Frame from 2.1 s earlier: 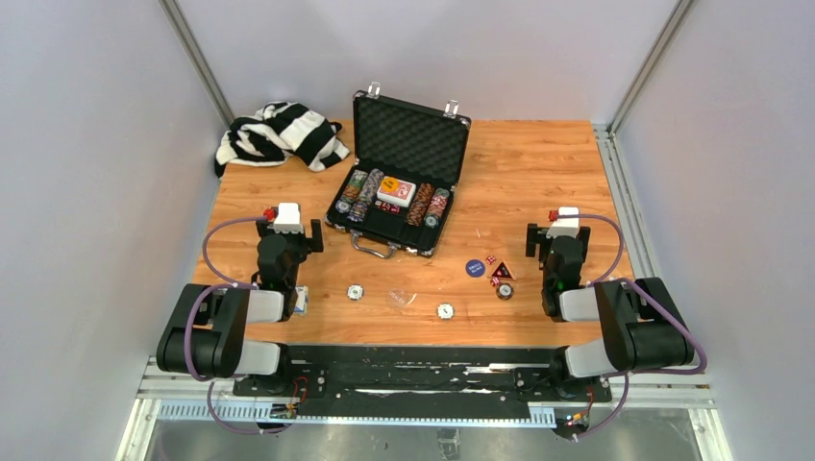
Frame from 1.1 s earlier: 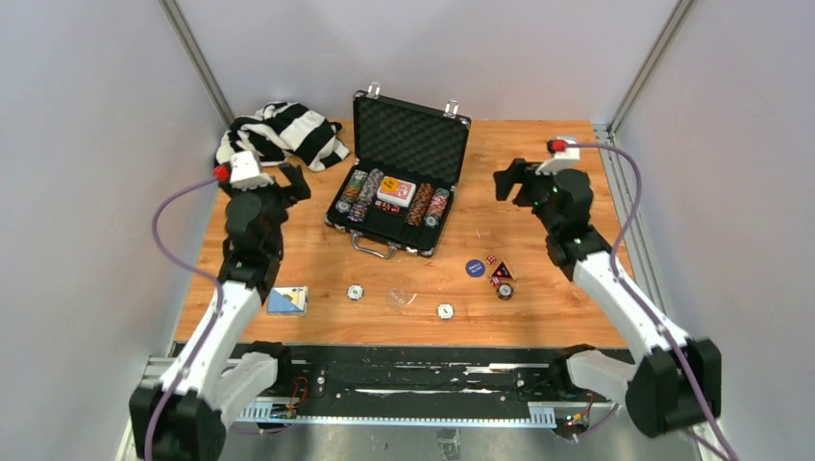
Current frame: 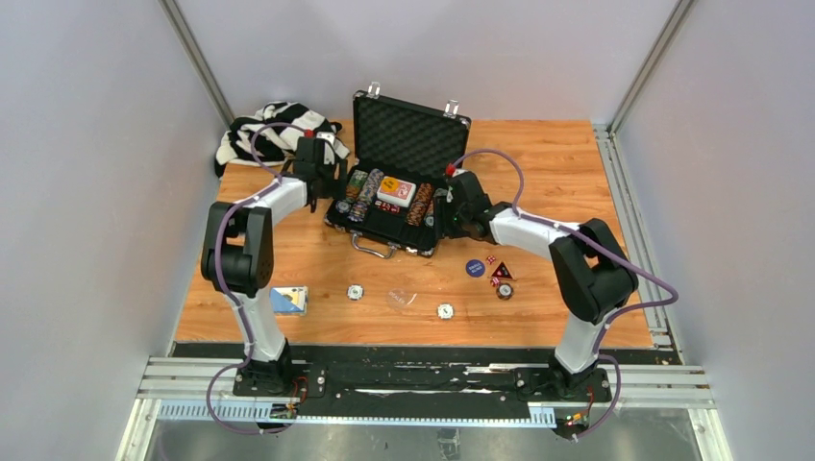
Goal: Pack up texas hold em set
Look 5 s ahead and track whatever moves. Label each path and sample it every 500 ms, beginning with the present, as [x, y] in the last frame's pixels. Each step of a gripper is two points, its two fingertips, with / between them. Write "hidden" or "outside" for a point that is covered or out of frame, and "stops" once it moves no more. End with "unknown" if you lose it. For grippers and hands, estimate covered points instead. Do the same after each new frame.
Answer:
robot's left gripper: [313, 189]/[341, 191] [319, 193]/[343, 195] [324, 200]/[348, 201] [337, 200]/[362, 202] [322, 200]/[355, 197] [289, 233]/[318, 217] [286, 228]/[315, 213] [288, 236]/[317, 221] stops
robot's right gripper: [433, 233]/[449, 231] [439, 232]/[442, 232] [450, 227]/[452, 227] [457, 214]/[461, 214] [433, 211]/[433, 211] [376, 224]/[376, 223] [355, 228]/[355, 227] [351, 229]/[351, 229] [359, 221]/[360, 221] [364, 209]/[364, 208] [363, 209]/[363, 209]

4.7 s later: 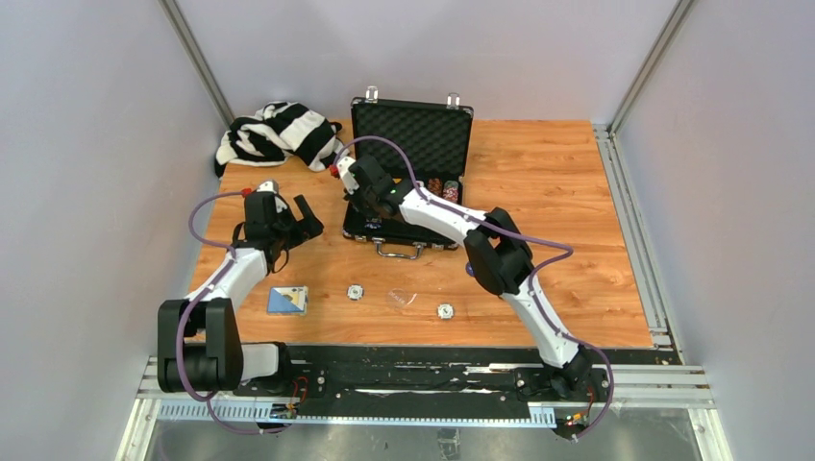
robot's left gripper: [292, 238]/[321, 224] [294, 238]/[322, 224] [328, 216]/[364, 219] [320, 224]/[356, 223] [347, 231]/[381, 233] [354, 230]/[387, 233] [356, 231]/[389, 234] stops
robot's right gripper: [364, 210]/[364, 209] [367, 209]/[367, 209] [425, 227]/[453, 212] [455, 256]/[484, 246] [487, 274]/[518, 270] [493, 289]/[523, 288] [496, 296]/[522, 295] [496, 294]/[518, 294] [498, 291]/[512, 291] stops

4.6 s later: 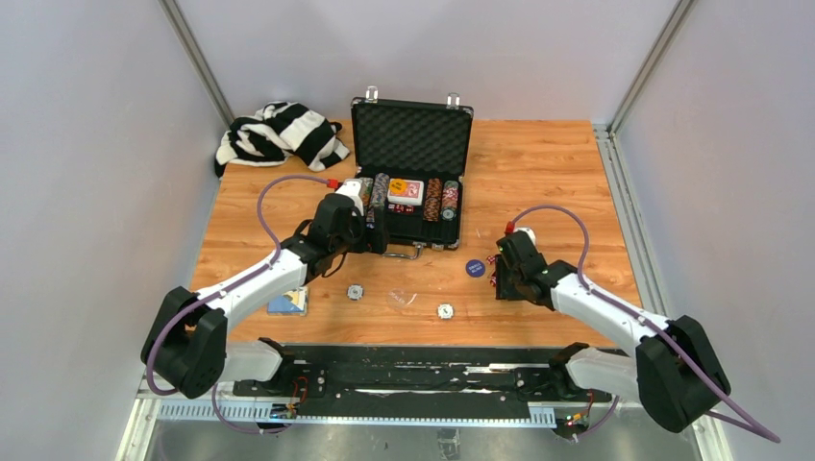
robot's left gripper: [356, 233]/[389, 236] [363, 237]/[394, 240] [396, 245]/[421, 250] [408, 259]/[429, 260] [422, 261]/[438, 258] [430, 264]/[445, 259] [439, 271]/[452, 267] [444, 276]/[453, 273] [449, 276]/[450, 275] [450, 270]/[451, 270] [438, 214]/[438, 214]
robot's right gripper: [500, 291]/[514, 290] [499, 289]/[513, 288] [492, 286]/[505, 284] [474, 285]/[487, 281] [456, 285]/[468, 279] [446, 282]/[458, 275] [442, 284]/[454, 277] [441, 283]/[453, 276] [438, 282]/[450, 274] [440, 281]/[456, 271] [457, 272]/[480, 258]

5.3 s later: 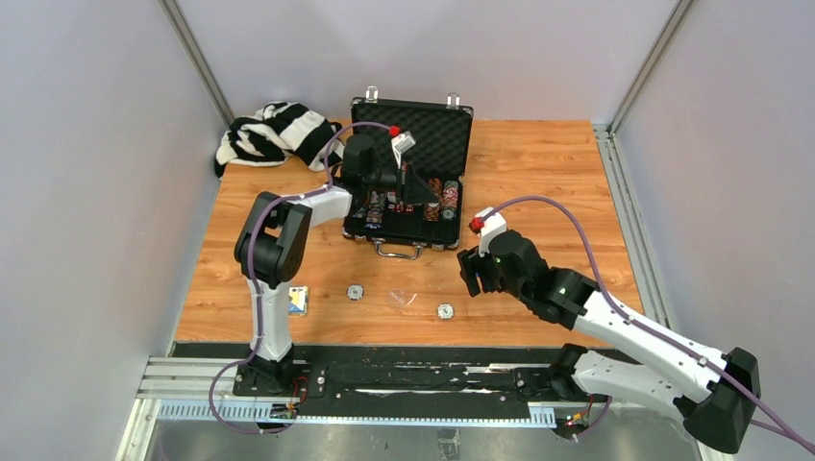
robot's left gripper: [438, 199]/[439, 199] [436, 209]/[436, 210] [436, 215]/[436, 216] [446, 169]/[446, 171] [419, 230]/[419, 231] [433, 225]/[432, 226] [436, 228]/[436, 229] [436, 218]/[436, 219] stops

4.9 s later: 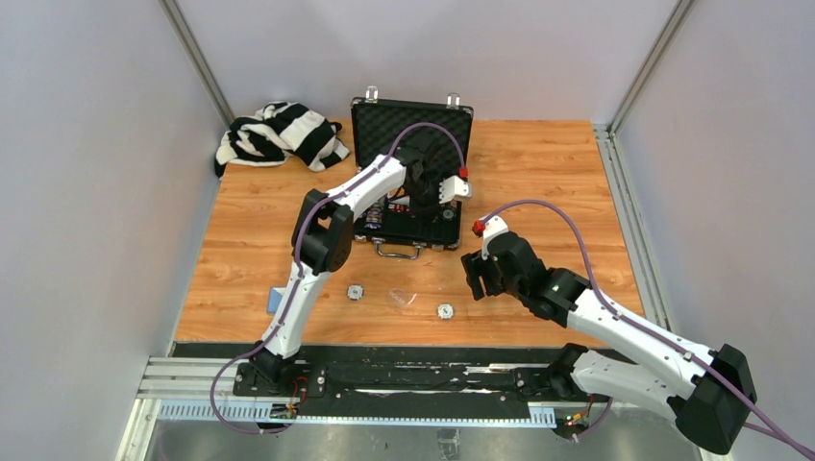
robot's left gripper: [432, 218]/[431, 223] [432, 212]/[432, 219] [433, 208]/[433, 215] [408, 147]/[411, 153] [346, 164]/[361, 169] [333, 198]/[348, 200] [334, 200]/[352, 203] [327, 216]/[362, 216] [344, 236]/[378, 240] [337, 239]/[373, 243] [332, 239]/[368, 241]
robot's right gripper: [469, 279]/[493, 267] [469, 278]/[493, 266] [467, 279]/[491, 267] [448, 261]/[466, 252] [429, 239]/[432, 238] [431, 219]/[432, 219] [432, 221]/[433, 221] [413, 271]/[431, 257] [440, 314]/[463, 297] [439, 317]/[460, 301] [438, 315]/[452, 305]

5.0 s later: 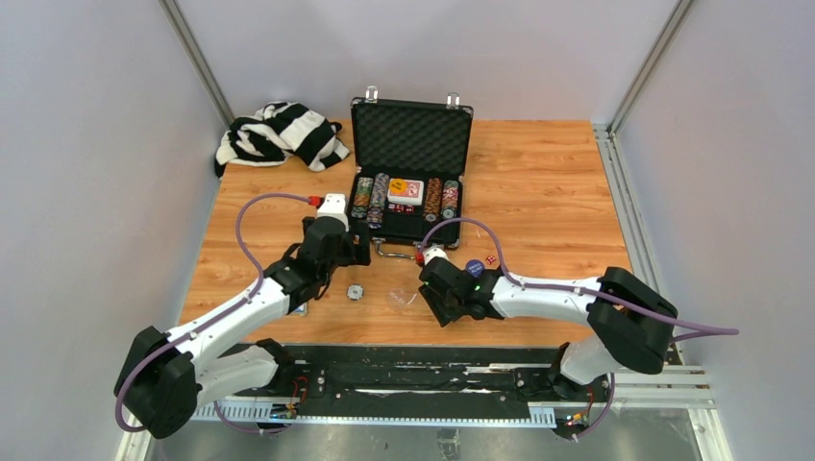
white poker chip: hidden hidden hidden hidden hidden hidden hidden hidden [455, 200] [447, 225] [448, 217]
robot's left gripper: [332, 240]/[368, 242] [339, 243]/[374, 244] [389, 256]/[416, 261] [417, 269]/[436, 270] [427, 277]/[442, 279] [437, 277]/[447, 280] [442, 282]/[443, 282] [442, 277]/[442, 277] [455, 200]/[456, 201] [448, 225]/[448, 226] [451, 216]/[451, 217]
robot's right gripper: [438, 315]/[452, 305] [445, 315]/[456, 307] [444, 300]/[455, 292] [441, 292]/[453, 284] [439, 290]/[451, 281] [436, 286]/[447, 277] [436, 287]/[447, 277] [437, 285]/[454, 271] [486, 255]/[508, 247] stops

